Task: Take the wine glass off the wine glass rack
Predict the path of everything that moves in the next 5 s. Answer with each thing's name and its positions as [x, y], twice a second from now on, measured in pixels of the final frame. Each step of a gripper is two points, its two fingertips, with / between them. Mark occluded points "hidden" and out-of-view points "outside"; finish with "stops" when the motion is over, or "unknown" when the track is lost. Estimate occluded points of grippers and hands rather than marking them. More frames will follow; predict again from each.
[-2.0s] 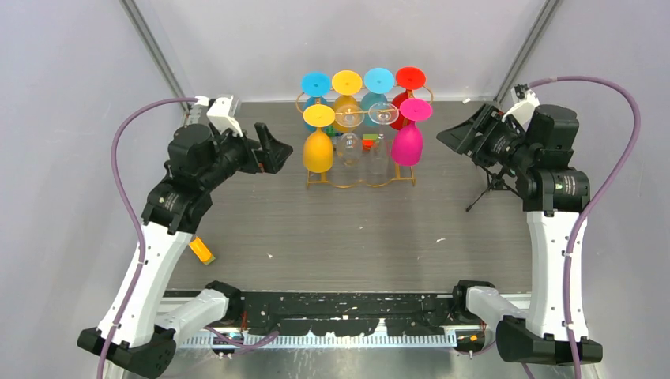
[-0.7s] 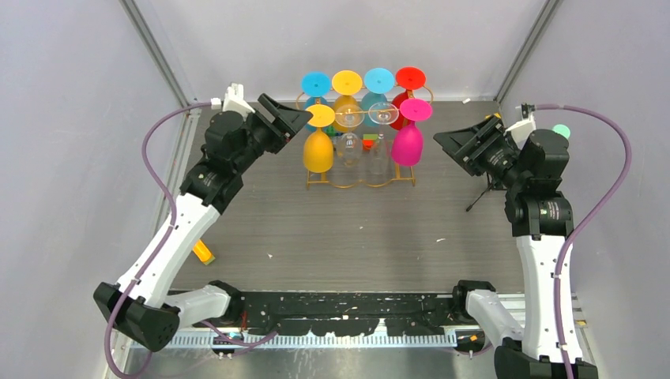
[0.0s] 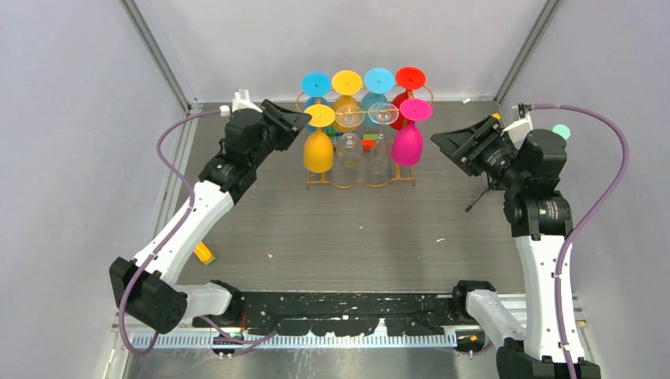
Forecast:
yellow plastic wine glass: [318, 142] [319, 142] [313, 139] [315, 140] [315, 141] [313, 143] [320, 154] [328, 164] [334, 168] [336, 163] [345, 165]
robot's left gripper: [302, 124]/[307, 115] [305, 120]/[310, 111] [306, 114]/[308, 111] [313, 113]/[313, 112] [308, 110]/[308, 109] [305, 117]/[305, 117] [297, 157]/[297, 157] [306, 149]/[306, 149] [302, 138]/[302, 138] [295, 133]/[295, 132] [301, 152]/[287, 137]
robot's right gripper: [434, 137]/[442, 146] [433, 137]/[441, 147] [433, 137]/[442, 146] [434, 136]/[443, 146] [434, 137]/[443, 147] [428, 139]/[439, 151] [396, 175]/[399, 188] [362, 186]/[364, 196] [364, 176]/[361, 183] [367, 165]/[356, 169] [366, 165]/[366, 165]

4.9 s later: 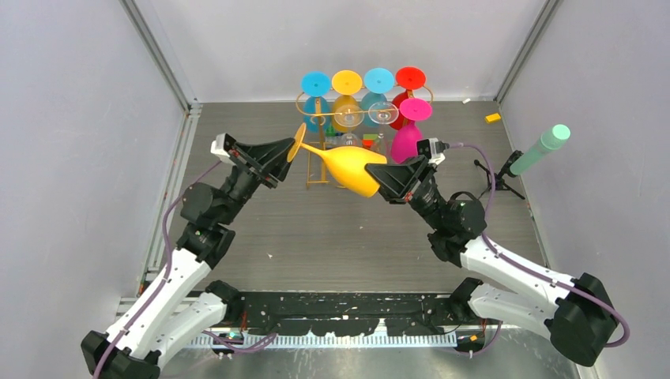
yellow plastic wine glass: [344, 165] [363, 173] [408, 191] [446, 208] [456, 220] [458, 224] stops
robot's left gripper: [297, 143]/[293, 139] [282, 171]/[273, 155] [229, 186]/[248, 174] [225, 186]/[255, 179] [228, 185]/[259, 179] [235, 185]/[265, 179] [235, 185]/[265, 178] [230, 177]/[263, 173] [291, 168]/[313, 164] [323, 135]/[335, 123] [333, 118]/[352, 107]
robot's right gripper: [366, 165]/[366, 165] [369, 167]/[369, 167] [400, 187]/[400, 187] [434, 208]/[435, 208] [448, 221]/[448, 221] [447, 222]/[447, 222] [441, 217]/[452, 222] [442, 197]/[456, 203] [412, 184]/[420, 190] [406, 185]/[412, 191] [409, 186]/[414, 193]

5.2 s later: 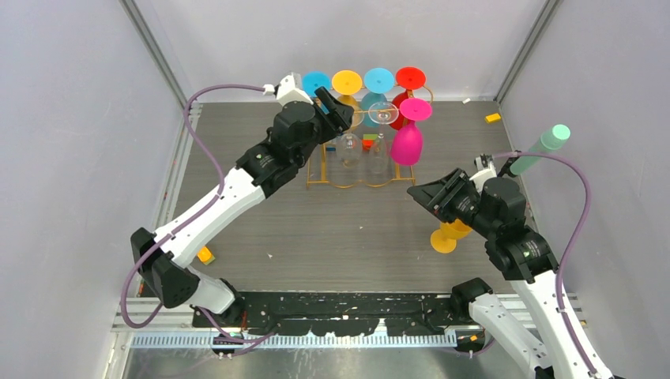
clear wine glass: [350, 140] [350, 140] [350, 140] [349, 139] [345, 137] [341, 135] [343, 142] [350, 170] [361, 200] [362, 206] [357, 209]
robot's left gripper: [330, 118]/[350, 108] [329, 115]/[350, 105] [337, 115]/[349, 107] [341, 114]/[345, 111] [342, 109]/[343, 109] [345, 110]/[346, 110] [342, 115]/[343, 114] [348, 147]/[348, 147] [354, 172]/[355, 171] [354, 177]/[355, 176] [350, 178]/[352, 166]
robot's right gripper: [409, 189]/[415, 195] [410, 190]/[415, 195] [412, 187]/[417, 193] [417, 187]/[422, 193] [418, 187]/[423, 193] [418, 187]/[423, 193] [413, 186]/[420, 193] [395, 188]/[402, 190] [359, 203]/[364, 196] [350, 197]/[355, 190] [349, 187]/[349, 187]

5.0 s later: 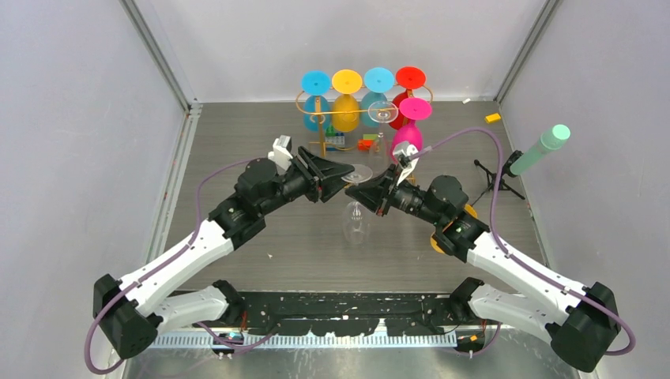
clear wine glass: [357, 209] [369, 191] [385, 169] [384, 166] [383, 163] [382, 163] [370, 167] [357, 174] [368, 189] [393, 206] [400, 216]
robot's left gripper: [350, 178]/[352, 166] [339, 189]/[344, 168] [353, 186]/[355, 168] [360, 175]/[356, 163] [364, 170]/[363, 167] [362, 166]/[361, 164] [350, 168]/[350, 167] [342, 181]/[343, 180] [358, 204]/[360, 204] [393, 219]/[395, 220] [402, 227]/[404, 229]
robot's right gripper: [349, 188]/[349, 187] [381, 158]/[382, 158] [402, 143]/[403, 143] [403, 140]/[403, 140] [401, 141]/[401, 142] [400, 141]/[400, 145] [402, 145]/[400, 154] [407, 161]/[408, 171] [432, 170]/[443, 180] [475, 187]/[489, 198] [490, 196]/[504, 207]

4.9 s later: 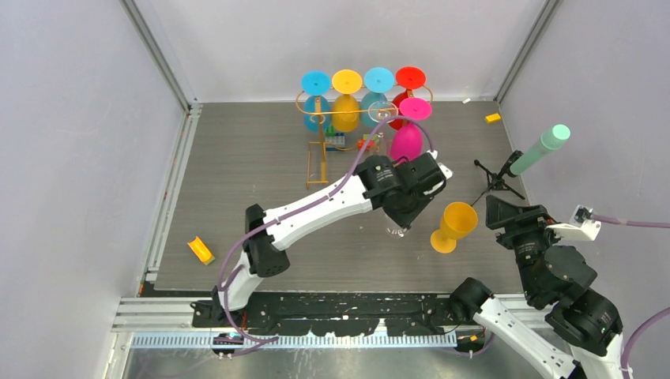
clear wine glass: [401, 211] [399, 228] [400, 231] stops
robot's left gripper: [404, 223]/[406, 224] [406, 236]/[407, 237] [408, 235]/[414, 240] [412, 216]/[432, 235] [364, 189]/[393, 213] [284, 191]/[316, 198] [280, 198]/[311, 202] [276, 193]/[308, 197] [277, 192]/[309, 195] [273, 189]/[305, 192] [271, 188]/[303, 189]
robot's right gripper: [489, 195]/[502, 205] [490, 197]/[504, 208] [490, 197]/[503, 208] [487, 196]/[499, 207] [456, 186]/[471, 196] [378, 145]/[390, 160] [386, 116]/[389, 131] [397, 113]/[399, 125] [395, 112]/[397, 122] [393, 114]/[393, 116] [394, 115]/[395, 116]

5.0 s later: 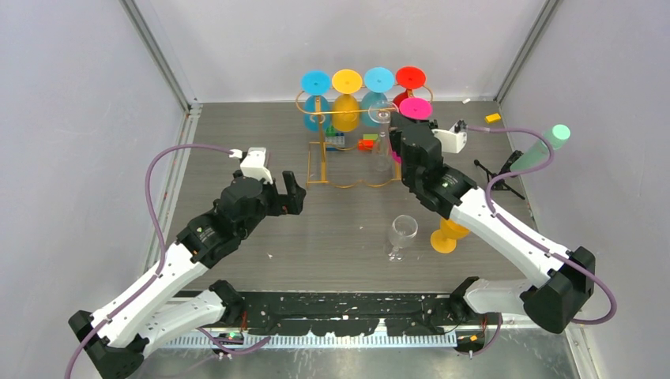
clear champagne flute: [382, 141] [382, 144] [381, 151] [373, 164] [352, 195] [340, 195] [333, 185] [322, 171] [301, 153] stops
robot's left gripper: [271, 188]/[303, 189] [272, 188]/[304, 188] [278, 189]/[309, 191] [292, 181]/[320, 187] [329, 166]/[348, 184] [352, 175]/[359, 185] [358, 182]/[359, 183] [332, 151]/[334, 152] [290, 125]/[291, 125] [286, 124]/[286, 123] [285, 123]/[285, 122]
robot's right gripper: [394, 115]/[395, 116] [400, 113]/[400, 115] [400, 120]/[400, 121] [390, 136]/[390, 137] [369, 162]/[369, 163] [362, 160]/[362, 161] [362, 155]/[360, 166] [368, 162]/[366, 183] [345, 172]/[347, 189] [339, 168]/[338, 175] [333, 163]/[331, 166]

